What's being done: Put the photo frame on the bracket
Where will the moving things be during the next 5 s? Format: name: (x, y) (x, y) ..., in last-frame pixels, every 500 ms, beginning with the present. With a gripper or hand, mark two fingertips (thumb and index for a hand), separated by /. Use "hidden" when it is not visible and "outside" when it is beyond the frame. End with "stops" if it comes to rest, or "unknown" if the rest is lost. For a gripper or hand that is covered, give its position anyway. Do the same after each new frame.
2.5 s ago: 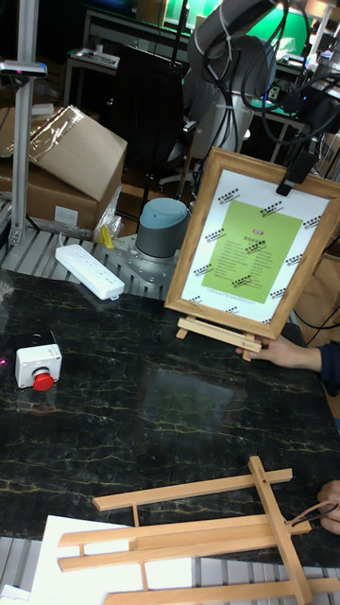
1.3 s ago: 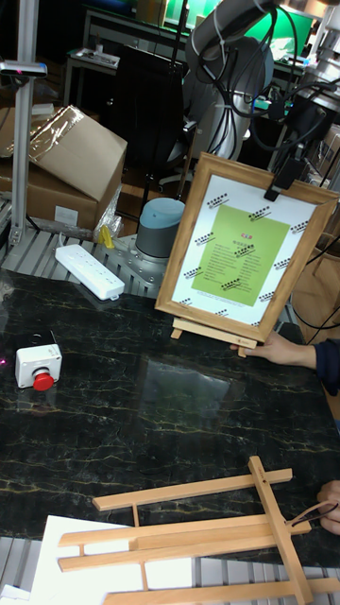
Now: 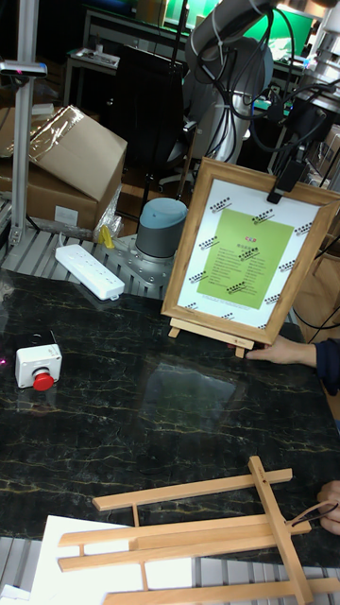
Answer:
hand on the left: (246, 356)/(228, 346) (258, 354)/(244, 349) (269, 351)/(259, 352) (277, 350)/(272, 355) stops

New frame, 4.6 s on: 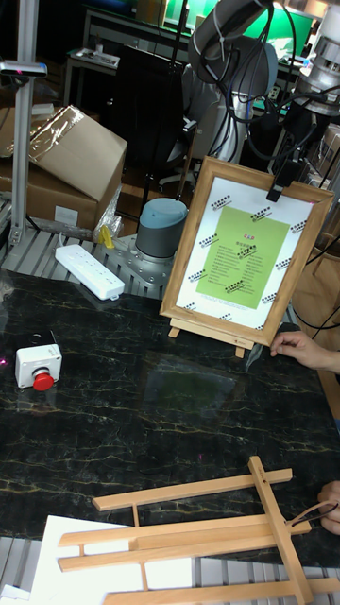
black robot gripper: (272, 200)/(273, 196) (272, 199)/(273, 194) (273, 196)/(274, 192) (275, 194)/(275, 189) (277, 193)/(276, 185) (277, 192)/(275, 182) (274, 187)/(272, 177) (270, 177)/(269, 168) (263, 158)/(263, 151) (255, 139)/(258, 134) (236, 139)/(244, 134)

